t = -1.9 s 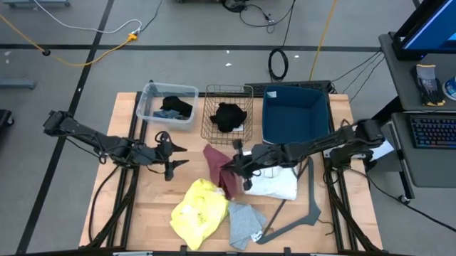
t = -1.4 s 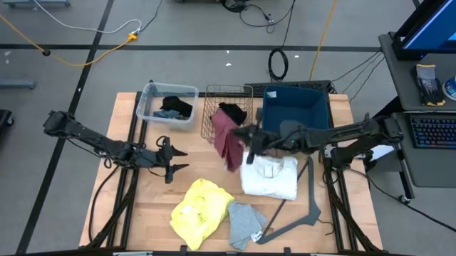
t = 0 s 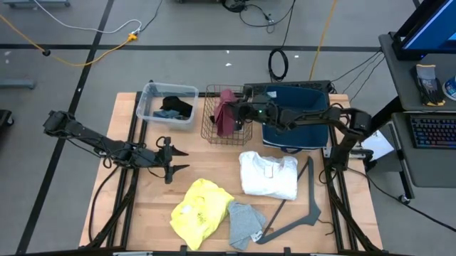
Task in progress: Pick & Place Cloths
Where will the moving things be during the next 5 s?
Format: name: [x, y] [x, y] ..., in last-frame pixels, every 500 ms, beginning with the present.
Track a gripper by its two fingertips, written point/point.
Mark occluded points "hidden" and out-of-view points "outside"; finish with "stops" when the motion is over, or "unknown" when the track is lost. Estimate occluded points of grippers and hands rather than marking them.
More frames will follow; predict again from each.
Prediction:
robot's right gripper: [225, 103]/[225, 103] [226, 110]/[226, 110] [229, 117]/[230, 112] [228, 124]/[229, 116] [230, 124]/[230, 115] [229, 133]/[229, 125] [234, 152]/[232, 143] [240, 166]/[239, 163] [247, 194]/[245, 192] [249, 215]/[243, 204] [247, 215]/[242, 204]

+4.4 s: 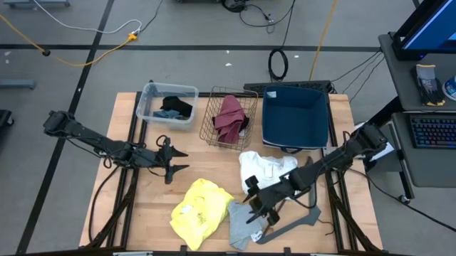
grey cloth: [245, 224] [245, 224] [245, 224] [244, 224] [244, 224] [244, 224] [239, 193] [234, 161] [229, 133] [223, 122] [220, 128]
robot's right gripper: [249, 213]/[244, 203] [246, 213]/[241, 202] [247, 215]/[243, 205] [246, 211]/[244, 206] [245, 210]/[245, 210] [242, 210]/[242, 210] [237, 192]/[237, 192] [236, 149]/[236, 149] [234, 111]/[234, 111] [224, 105]/[224, 105] [226, 118]/[226, 118]

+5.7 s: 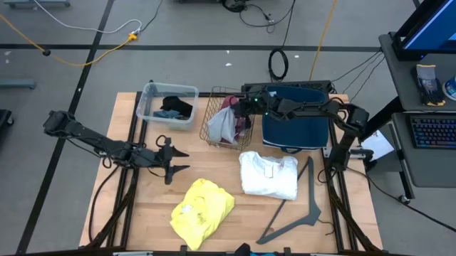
robot's right gripper: [230, 107]/[230, 107] [229, 106]/[229, 106] [229, 107]/[229, 107] [229, 109]/[229, 105] [225, 110]/[225, 103] [229, 151]/[227, 144] [247, 176]/[244, 167] [266, 186]/[262, 174] [271, 190]/[269, 177] [266, 190]/[264, 177] [261, 189]/[259, 177]

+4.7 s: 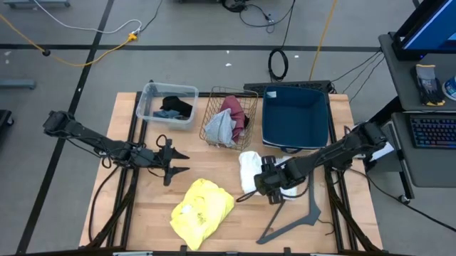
white shirt: [269, 176] [263, 178] [261, 180] [263, 183] [262, 185] [254, 181] [250, 161] [269, 135] [288, 108] [304, 88] [307, 92]
robot's right gripper: [264, 188]/[262, 176] [261, 193]/[259, 182] [261, 196]/[259, 185] [260, 193]/[260, 192] [254, 195]/[254, 194] [251, 185]/[250, 183] [258, 158]/[258, 156] [281, 116]/[282, 114] [302, 91]/[304, 90] [304, 87]/[306, 86] [308, 81]/[309, 80]

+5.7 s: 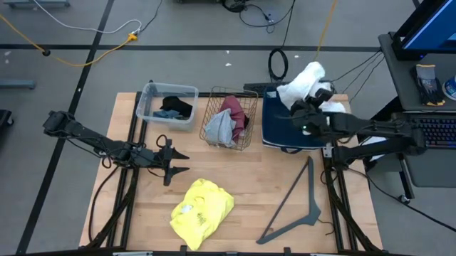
white shirt: [311, 97] [299, 111] [289, 122] stops
robot's left gripper: [190, 159]/[190, 168] [190, 159]/[190, 168] [190, 158]/[190, 168] [190, 159]/[190, 168] [192, 158]/[192, 167] [196, 163]/[196, 173] [206, 174]/[206, 185] [207, 188]/[207, 199] [206, 200]/[208, 209] [203, 199]/[206, 208] [205, 195]/[207, 205]
robot's right gripper: [304, 94]/[305, 93] [290, 115]/[291, 113] [286, 124]/[288, 121] [281, 123]/[286, 115] [278, 121]/[283, 112] [273, 119]/[280, 108] [275, 117]/[282, 106] [273, 123]/[280, 111] [271, 126]/[278, 113] stops

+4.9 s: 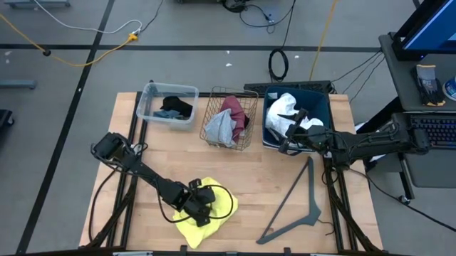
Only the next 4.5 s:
yellow shirt: [204, 211] [208, 208] [215, 202] [223, 197] [231, 189] [239, 178] [245, 163] [250, 142] [254, 122] [272, 111]
robot's left gripper: [205, 196]/[207, 206] [209, 196]/[210, 199] [219, 197]/[219, 197] [225, 193]/[225, 193] [230, 188]/[230, 188] [232, 174]/[232, 174] [238, 156]/[238, 157] [241, 134]/[241, 134] [242, 111]/[242, 111] [265, 101]/[265, 102]
robot's right gripper: [270, 128]/[277, 115] [270, 128]/[277, 115] [270, 128]/[277, 115] [270, 128]/[277, 115] [272, 126]/[279, 113] [281, 120]/[289, 108] [291, 123]/[295, 115] [293, 137]/[293, 137] [294, 153]/[294, 153] [296, 160]/[296, 160]

